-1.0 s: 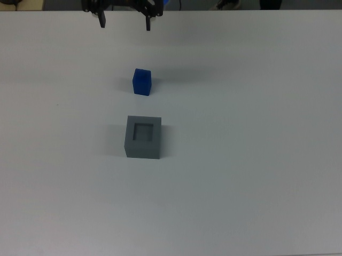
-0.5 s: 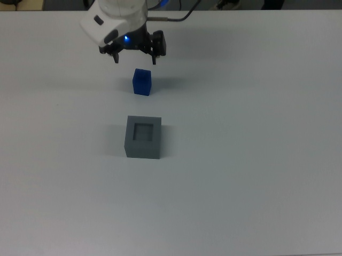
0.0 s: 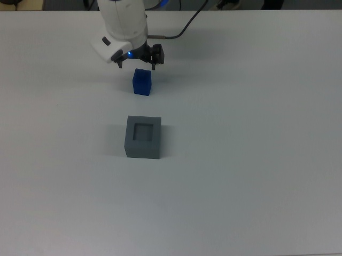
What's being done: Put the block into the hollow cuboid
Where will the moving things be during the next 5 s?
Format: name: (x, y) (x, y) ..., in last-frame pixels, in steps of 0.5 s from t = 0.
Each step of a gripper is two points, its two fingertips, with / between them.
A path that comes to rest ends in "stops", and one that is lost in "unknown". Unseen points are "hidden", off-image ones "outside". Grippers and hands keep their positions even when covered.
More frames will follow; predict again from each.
blue block: (142, 82) (142, 82) (142, 82) (142, 82) (139, 84) (129, 79) (130, 119) (137, 123) (141, 125) (143, 126) (144, 127)
gripper: (124, 66)/(154, 67) (125, 69)/(154, 70) (127, 71)/(152, 73) (128, 76)/(151, 79) (132, 79)/(148, 81) (120, 75)/(139, 74) (121, 114)/(140, 114) (128, 117)/(147, 117) (132, 117)/(150, 119) (136, 118)/(154, 120) (125, 97)/(161, 100)

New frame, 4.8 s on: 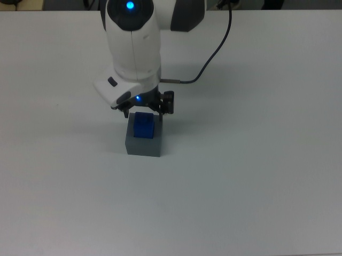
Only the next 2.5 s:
gripper: (130, 115)/(160, 118) (115, 47)/(155, 52) (114, 22)/(154, 26) (108, 11)/(149, 15) outside outside

